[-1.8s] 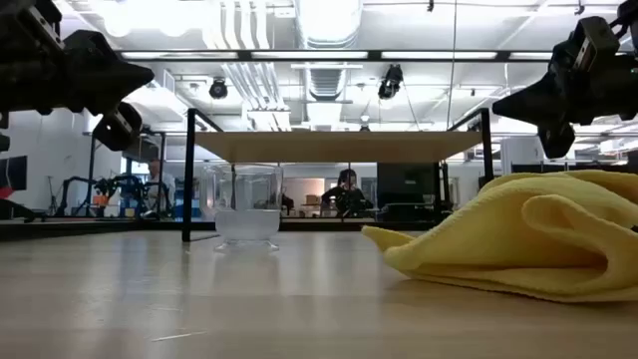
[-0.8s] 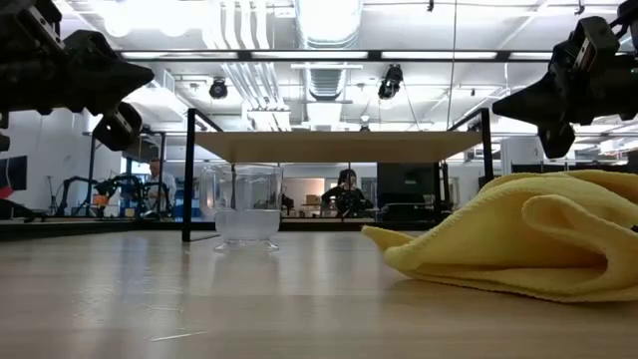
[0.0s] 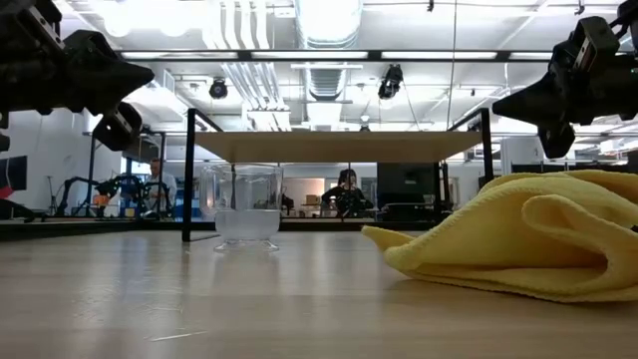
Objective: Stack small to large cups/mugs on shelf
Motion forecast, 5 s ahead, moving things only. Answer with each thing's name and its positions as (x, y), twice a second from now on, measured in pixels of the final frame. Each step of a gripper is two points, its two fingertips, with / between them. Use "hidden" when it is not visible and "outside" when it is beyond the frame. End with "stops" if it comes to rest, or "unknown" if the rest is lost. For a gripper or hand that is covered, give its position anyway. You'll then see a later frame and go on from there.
robot's left gripper: (147, 81)/(147, 81) (147, 81)/(147, 81) (147, 81)/(147, 81) (147, 81)/(147, 81) (147, 81)/(147, 81) (147, 81)/(147, 81) (154, 61)/(154, 61) (164, 81)/(164, 81) (193, 57)/(193, 57) (258, 83)/(258, 83) (257, 58)/(257, 58)
robot's right gripper: (492, 109)/(492, 109) (492, 109)/(492, 109) (492, 109)/(492, 109) (492, 109)/(492, 109) (503, 94)/(503, 94) (514, 33)/(514, 33) (501, 43)/(501, 43) (495, 54)/(495, 54) (495, 54)/(495, 54) (499, 41)/(499, 41) (496, 9)/(495, 10)

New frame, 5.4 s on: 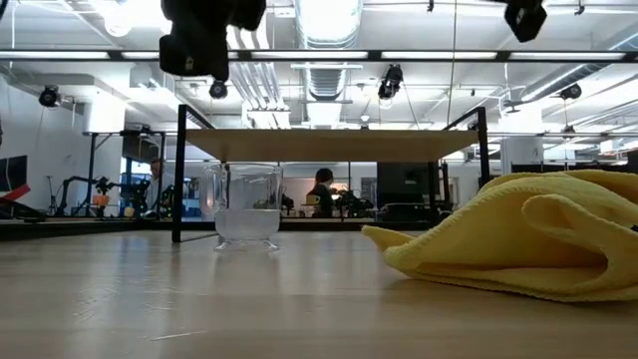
clear glass mug: (245, 205) (245, 205) (245, 205) (245, 205) (245, 205) (245, 205) (245, 205) (245, 205) (245, 205) (245, 205) (246, 166)
robot's left gripper: (223, 72)/(223, 72) (214, 108)/(214, 108) (220, 101)/(220, 101) (224, 46)/(224, 46) (224, 17)/(224, 17) (217, 67)/(217, 67) (246, 109)/(246, 109) (259, 134)/(261, 121) (258, 178)/(261, 168) (251, 187)/(253, 180) (249, 145)/(249, 145)
robot's right gripper: outside outside outside outside (383, 49)/(383, 49) (397, 14)/(397, 15) outside outside stops

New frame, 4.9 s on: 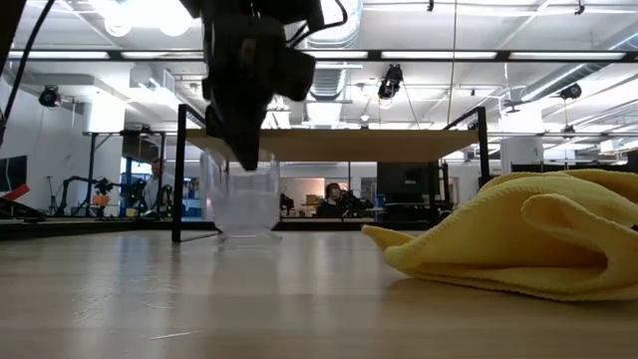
clear glass mug: (243, 193) (259, 54) (239, 47) (239, 75) (237, 95) (234, 104) stops
robot's left gripper: (252, 163)/(252, 163) (262, 14)/(262, 14) (248, 40)/(248, 40) (246, 65)/(246, 65) (247, 82)/(247, 82) (241, 93)/(241, 91) (248, 82)/(250, 78) outside outside outside outside
robot's right gripper: outside outside outside outside outside outside outside outside outside outside (433, 2)/(433, 3)

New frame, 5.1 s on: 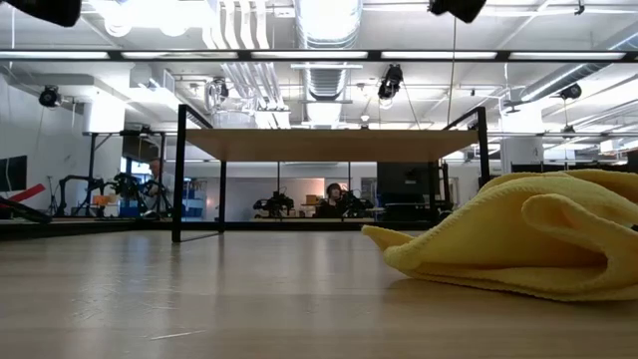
beige cup: hidden hidden hidden hidden hidden hidden (75, 28) (176, 49) (261, 67) (277, 75) (294, 83)
robot's left gripper: outside outside outside outside outside outside outside (205, 24)/(205, 24) (245, 53)/(245, 53) (273, 85)/(273, 85) (284, 76)/(284, 76)
robot's right gripper: (436, 13)/(436, 14) (445, 39)/(444, 40) (431, 27)/(431, 28) (429, 26)/(429, 26) (429, 26)/(429, 26) (429, 26)/(429, 26) (419, 16)/(419, 17) (416, 13)/(416, 13) (407, 10)/(407, 11) (402, 19)/(402, 19) (402, 19)/(402, 19)

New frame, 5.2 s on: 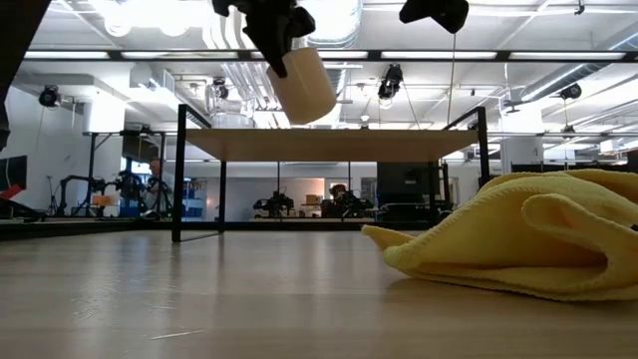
beige cup: (301, 86) (308, 97) (305, 103) (302, 106) (304, 103) (305, 104) (305, 106) stops
robot's left gripper: (285, 75)/(285, 75) (288, 92)/(287, 92) (293, 91)/(291, 91) (295, 91)/(292, 91) (296, 82)/(293, 82) (298, 83)/(296, 84) (301, 79)/(299, 79) (300, 82)/(298, 82) (302, 75)/(300, 76) (318, 12)/(316, 12) outside
robot's right gripper: (402, 19)/(402, 20) (394, 25)/(394, 26) (393, 57)/(393, 58) (378, 79)/(378, 80) (370, 53)/(370, 54) (368, 45)/(368, 45) (369, 46)/(369, 46) (369, 46)/(369, 46) (370, 48)/(370, 48) (378, 47)/(379, 47) outside

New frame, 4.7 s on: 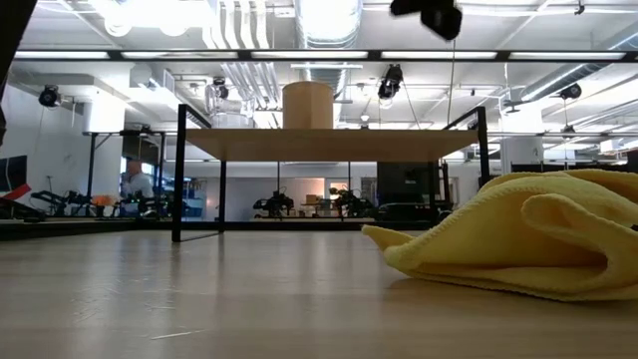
robot's right gripper: (393, 11)/(393, 12) outside outside outside outside outside outside outside outside outside outside

